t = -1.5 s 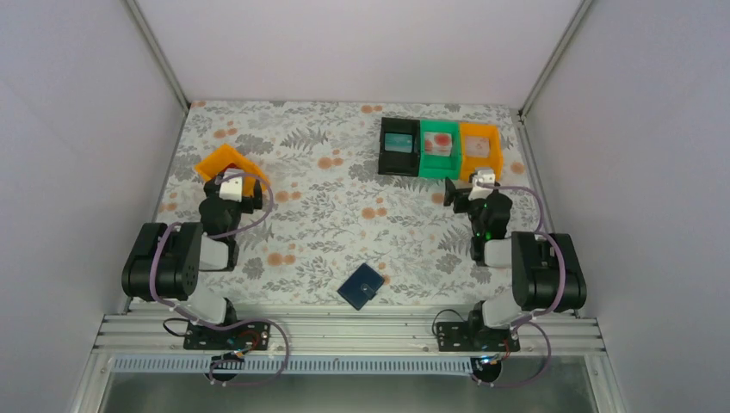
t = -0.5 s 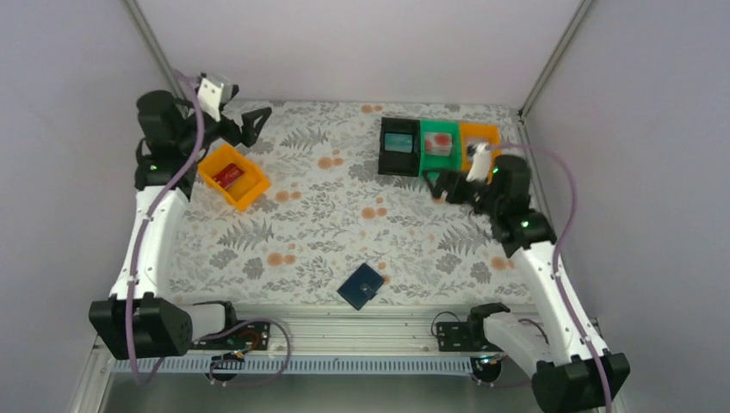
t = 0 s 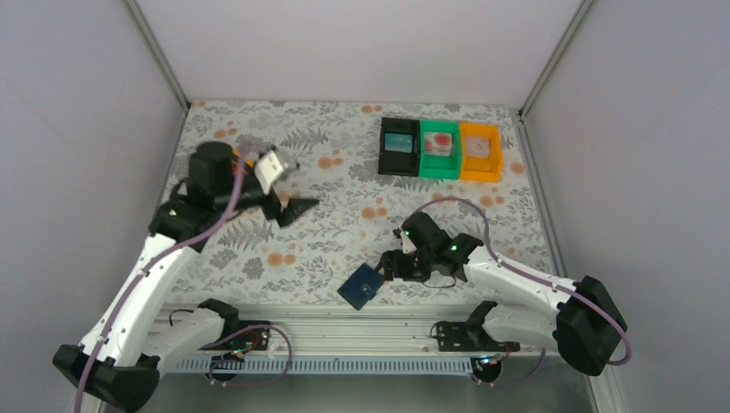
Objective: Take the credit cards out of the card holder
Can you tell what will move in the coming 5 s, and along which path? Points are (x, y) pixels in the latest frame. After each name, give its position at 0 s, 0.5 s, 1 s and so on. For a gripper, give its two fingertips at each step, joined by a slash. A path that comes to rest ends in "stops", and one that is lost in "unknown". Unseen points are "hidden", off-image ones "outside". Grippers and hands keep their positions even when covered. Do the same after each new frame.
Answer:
blue card holder: (360, 286) (360, 284) (359, 282) (358, 261) (356, 203) (336, 191) (325, 194) (321, 201) (311, 163) (309, 159) (306, 154)
robot's left gripper: (299, 167)/(318, 200) (352, 258)/(341, 293) (355, 270)/(342, 297) (363, 255)/(351, 289) (339, 165)/(350, 205) (316, 179)/(317, 217) (313, 177)/(315, 213) (320, 201)/(320, 204) (309, 162)/(311, 164) (306, 157)/(309, 158) (306, 155)/(308, 156)
robot's right gripper: (374, 272)/(395, 274) (378, 279)/(389, 281) (375, 280)/(381, 281) (371, 258)/(372, 258) (373, 196)/(373, 196) (356, 190)/(356, 190) (345, 194)/(345, 194) (344, 195)/(344, 194) (351, 140)/(370, 136) (307, 154)/(323, 152) (313, 158)/(322, 157)

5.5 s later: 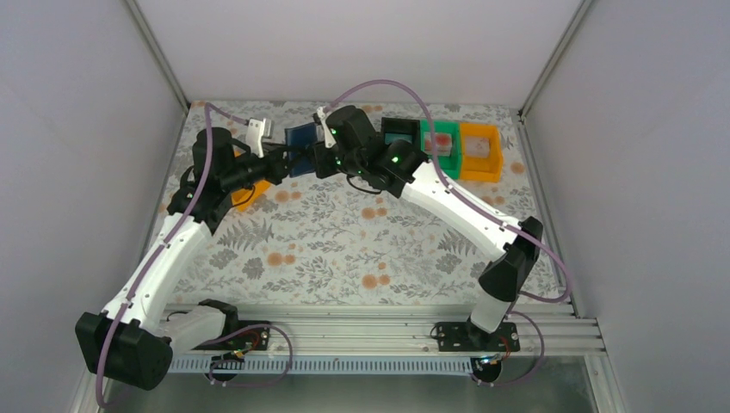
blue card holder: (301, 149) (309, 161) (314, 168) (319, 177) (325, 186) (328, 192) (324, 188) (315, 163) (311, 154) stops
robot's left gripper: (301, 150)/(303, 150) (306, 160)/(308, 161) (311, 167)/(313, 169) (322, 189)/(322, 193) (322, 192)/(322, 196) (320, 187)/(318, 204) (323, 193)/(323, 196) (308, 158)/(310, 159) stops
robot's right gripper: (307, 150)/(316, 148) (333, 145)/(333, 145) (326, 166)/(350, 151) (336, 181)/(344, 150) (333, 186)/(334, 183) (338, 190)/(338, 186) (334, 193)/(337, 177) (344, 137)/(361, 131) (310, 157)/(323, 152) stops

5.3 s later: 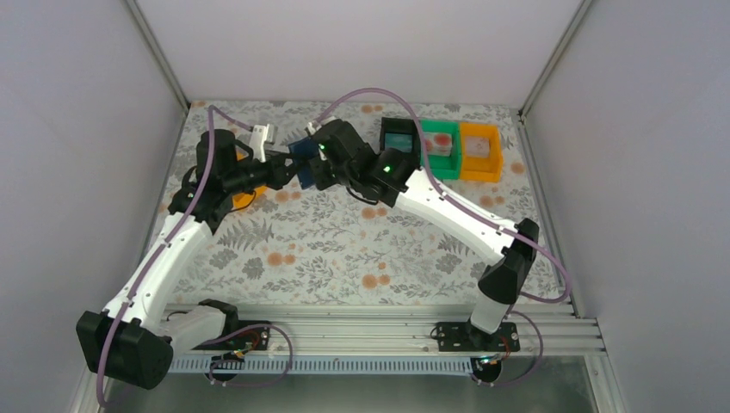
blue card holder: (307, 161) (312, 165) (320, 175) (322, 194) (321, 202) (320, 198) (320, 204) (324, 179) (313, 170) (313, 175) (321, 181)
robot's left gripper: (303, 159)/(305, 159) (306, 163)/(308, 164) (313, 170)/(315, 172) (314, 201)/(313, 204) (315, 198)/(314, 202) (314, 194)/(313, 198) (316, 197)/(315, 201) (318, 176)/(319, 206) (298, 159)/(319, 179) (299, 165)/(306, 172) (310, 182)/(312, 192)
robot's right gripper: (318, 156)/(319, 156) (395, 149)/(395, 149) (355, 166)/(377, 138) (345, 192)/(351, 165) (339, 203)/(343, 178) (331, 200)/(331, 196) (326, 200)/(329, 188) (318, 193)/(318, 190) (319, 167)/(322, 166) (327, 168)/(329, 166) (338, 174)/(340, 172)

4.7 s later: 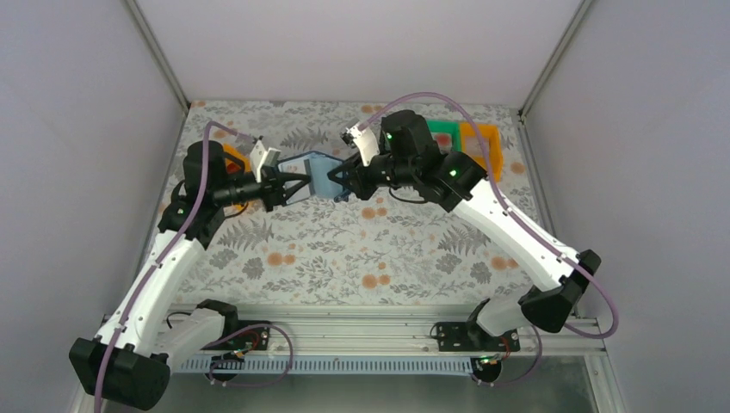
blue card holder: (314, 177) (327, 182) (337, 185) (340, 183) (343, 178) (342, 176) (340, 173) (337, 171) (323, 179) stops
robot's left gripper: (305, 172)/(309, 178) (310, 183)/(311, 194) (310, 189)/(309, 199) (309, 174)/(310, 201) (311, 169)/(315, 186) (310, 165)/(317, 189) (312, 168)/(318, 187) (310, 168)/(317, 180) (313, 173)/(318, 183) (313, 175)/(319, 192) (307, 158)/(320, 181)
robot's right gripper: (329, 174)/(331, 172) (347, 172)/(348, 170) (357, 179)/(359, 176) (357, 178)/(358, 176) (353, 172)/(355, 170) (353, 171)/(355, 169) (350, 166)/(351, 165) (350, 165)/(352, 163) (341, 174)/(342, 172) stops

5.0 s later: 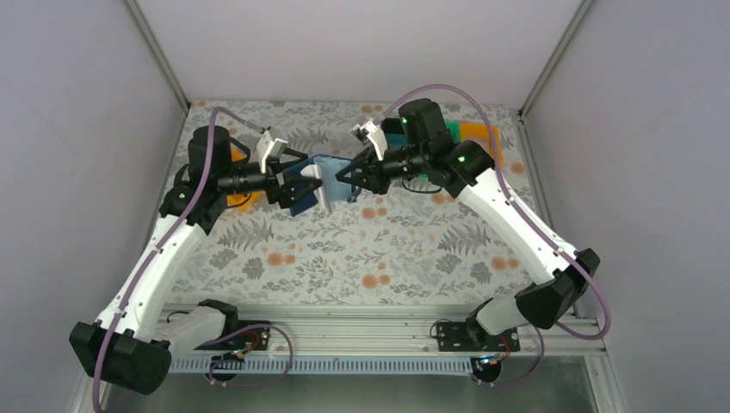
blue card holder: (321, 183) (318, 181) (315, 182) (312, 182) (311, 186) (310, 190) (324, 156) (323, 153) (316, 157) (324, 166) (325, 167)
robot's left gripper: (307, 159)/(320, 182) (315, 176)/(316, 176) (313, 172)/(313, 172) (312, 178)/(312, 179) (298, 164)/(311, 186) (301, 162)/(311, 193) (306, 156)/(318, 183) (319, 157)/(327, 169) (311, 153)/(323, 169) (324, 155)/(329, 183) (330, 174)/(331, 177)
robot's right gripper: (338, 175)/(339, 173) (336, 178)/(337, 174) (323, 196)/(338, 168) (326, 178)/(328, 175) (322, 182)/(324, 178) (325, 180)/(326, 177) (340, 149)/(342, 147) (331, 147)/(334, 146) (328, 153)/(330, 151) (331, 162)/(331, 159) (340, 165)/(343, 156)

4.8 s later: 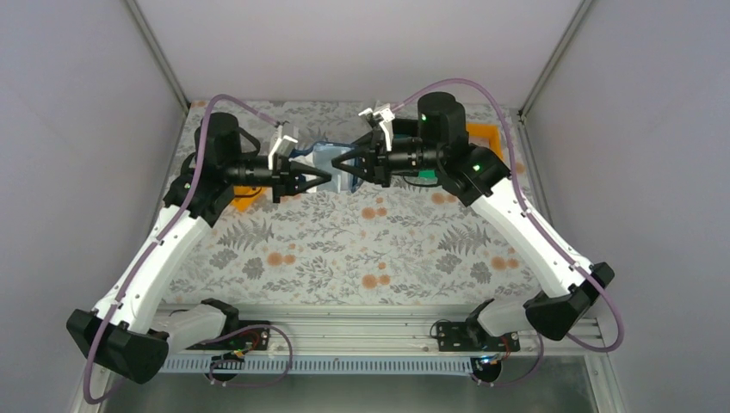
blue card holder: (325, 167) (326, 169) (326, 169) (328, 167) (326, 150) (317, 145) (322, 154) (324, 156) (349, 155) (345, 151) (336, 150)
robot's left gripper: (330, 173)/(330, 175) (331, 176)/(331, 179) (331, 176)/(331, 179) (330, 170)/(331, 185) (308, 141)/(329, 170) (300, 139)/(325, 165) (306, 149)/(319, 164) (315, 159)/(315, 160) (266, 140)/(288, 145) (320, 152)/(327, 159) (352, 166)/(356, 170)
robot's right gripper: (332, 162)/(334, 157) (348, 171)/(352, 161) (344, 170)/(346, 162) (340, 169)/(340, 166) (340, 150)/(343, 150) (326, 146)/(329, 146) (325, 153)/(328, 153) (332, 157)/(334, 156) (360, 155)/(362, 155) (367, 152)/(370, 152) (346, 149)/(350, 148)

